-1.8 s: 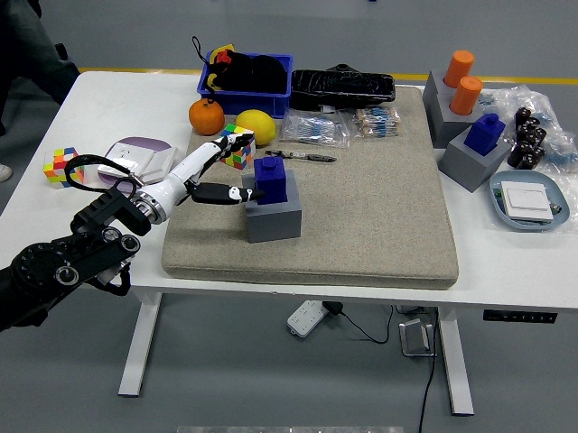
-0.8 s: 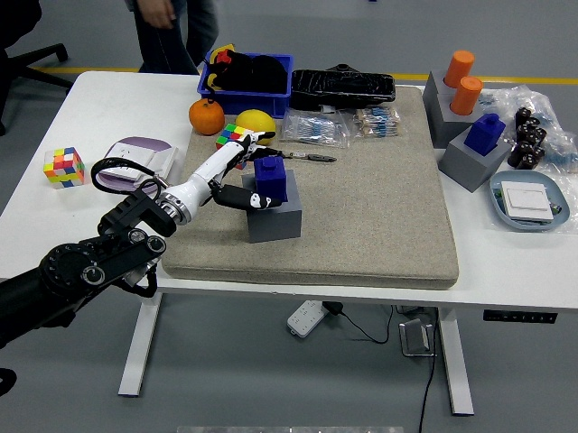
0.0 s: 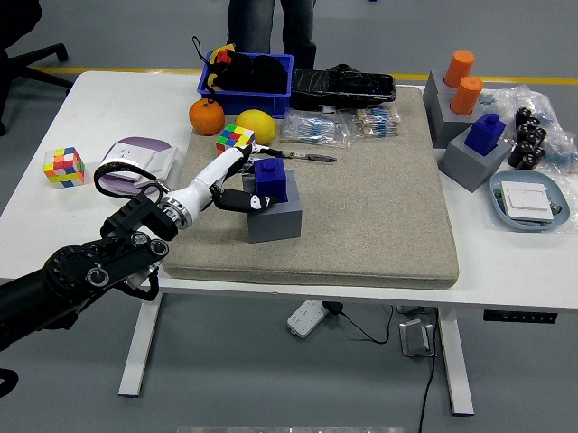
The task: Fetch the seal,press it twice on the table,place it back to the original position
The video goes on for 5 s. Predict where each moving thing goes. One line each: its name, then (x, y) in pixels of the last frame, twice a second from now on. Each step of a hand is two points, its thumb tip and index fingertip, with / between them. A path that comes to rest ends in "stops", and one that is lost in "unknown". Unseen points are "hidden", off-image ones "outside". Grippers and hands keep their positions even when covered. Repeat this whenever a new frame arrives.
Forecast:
blue square seal: (270, 181) (269, 177) (267, 158) (201, 134) (194, 187) (218, 205) (215, 208) (211, 212) (210, 213) (218, 214) (217, 202)
five-fingered robot hand: (277, 199)/(269, 149) (279, 194)/(269, 151) (276, 173)/(266, 128) (210, 150)/(196, 105) (204, 200)/(190, 161) (227, 216)/(213, 178) (225, 221)/(212, 182) (221, 225)/(208, 187) (220, 226)/(206, 189) (228, 230)/(213, 192) (227, 218)/(213, 179)

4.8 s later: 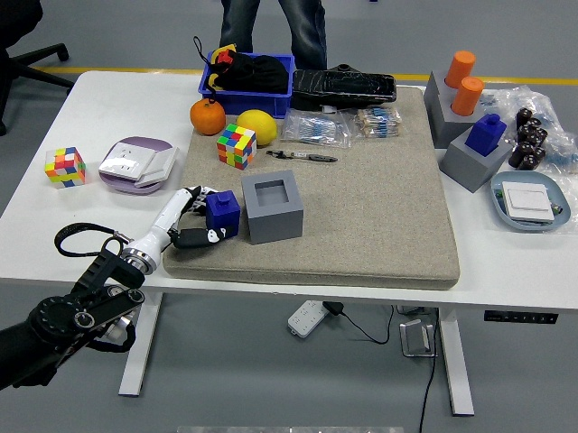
blue square seal: (222, 215) (210, 184) (223, 138) (259, 161) (268, 170) (274, 176) (274, 177) (274, 178) (270, 176) (268, 177) (267, 181)
five-fingered robot hand: (232, 230)/(218, 192) (220, 199)/(206, 161) (234, 157)/(218, 111) (266, 179)/(254, 133) (276, 186)/(263, 143) (282, 192)/(270, 150) (283, 194)/(270, 151) (283, 195)/(270, 151) (279, 192)/(268, 151) (276, 193)/(266, 152) (276, 198)/(265, 156)

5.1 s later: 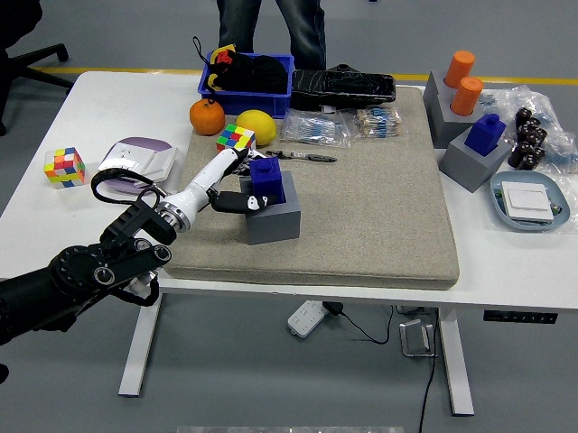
five-fingered robot hand: (275, 199)/(265, 157) (276, 200)/(266, 158) (275, 198)/(260, 151) (283, 201)/(264, 149) (285, 196)/(275, 146) (278, 182)/(268, 132) (250, 153)/(235, 103) (179, 125)/(153, 87) (146, 119)/(115, 82) (130, 116)/(97, 78) (128, 114)/(94, 74)

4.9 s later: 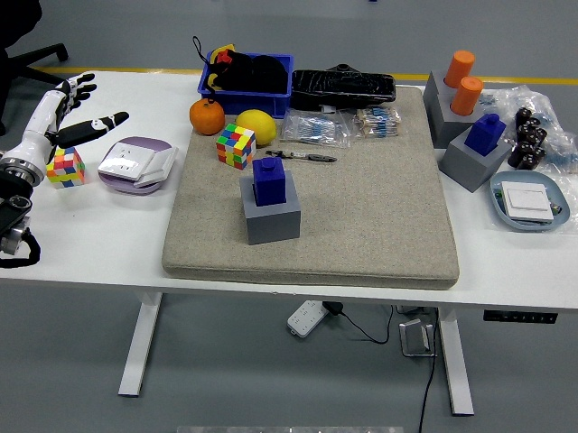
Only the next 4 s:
five-fingered robot hand: (128, 115)/(94, 76) (129, 110)/(96, 69) (131, 112)/(98, 70) (132, 113)/(99, 72) (131, 111)/(100, 70) (131, 106)/(101, 67) stops

